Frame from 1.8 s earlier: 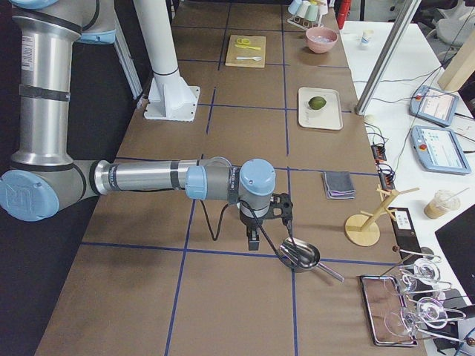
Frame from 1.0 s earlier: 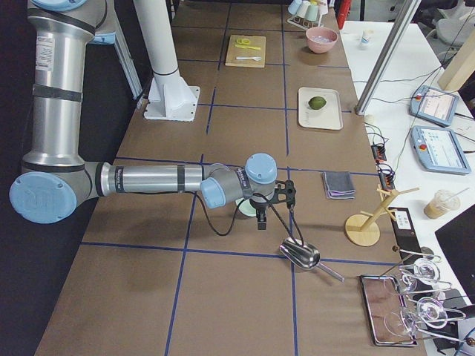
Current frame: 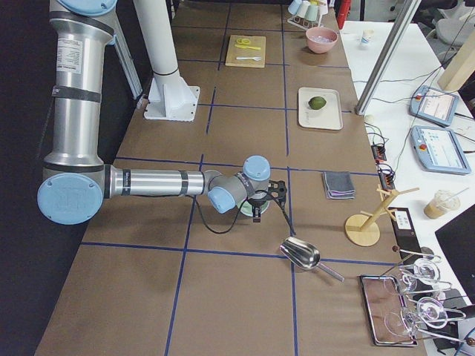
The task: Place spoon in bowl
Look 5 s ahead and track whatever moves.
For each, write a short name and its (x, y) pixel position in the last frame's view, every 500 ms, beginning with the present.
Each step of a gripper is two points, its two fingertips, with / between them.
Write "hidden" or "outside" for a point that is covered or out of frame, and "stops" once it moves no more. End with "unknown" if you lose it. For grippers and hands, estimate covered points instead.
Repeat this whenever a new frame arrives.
light green bowl: (252, 205) (256, 194) (258, 176) (259, 145) (260, 113) (258, 100) (256, 100) stops
robot's right gripper: (256, 203)/(256, 219) (256, 209)/(256, 212) (260, 186)/(260, 187) (267, 140)/(267, 141) (260, 114)/(260, 115) (254, 105)/(254, 106) (251, 107)/(251, 107) (251, 106)/(250, 109) (263, 101)/(259, 113) (282, 118)/(282, 133) (290, 152)/(294, 170)

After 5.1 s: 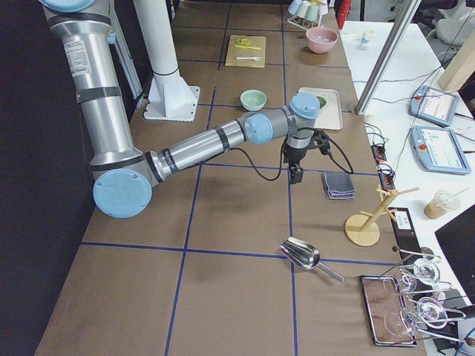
robot's left gripper: outside/(273, 1) outside/(274, 5) (273, 16)/(270, 21) (264, 35)/(262, 42) (255, 48)/(253, 55) (250, 52)/(248, 59) (251, 54)/(249, 61) (251, 56)/(249, 62) (251, 58)/(250, 63) stops
robot's right gripper: (286, 165)/(292, 184) (255, 213)/(262, 237) (243, 224)/(248, 249) stops

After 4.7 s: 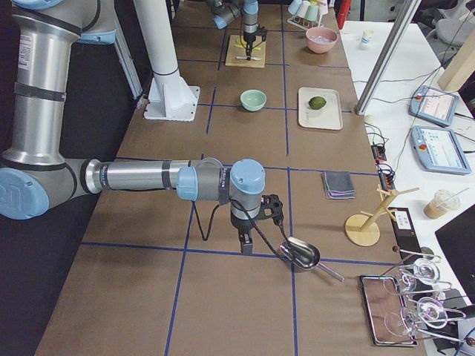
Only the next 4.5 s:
white spoon: (249, 59) (248, 69) (247, 80) (246, 91) (246, 94) (247, 97) stops
robot's left gripper: (251, 61)/(250, 62) (252, 61)/(252, 62) (252, 74)/(252, 76) (248, 94)/(248, 96) (248, 98)/(248, 100) (251, 91)/(250, 100) (261, 75)/(258, 84) (270, 48)/(266, 55) (273, 16)/(268, 22) outside/(262, 4)

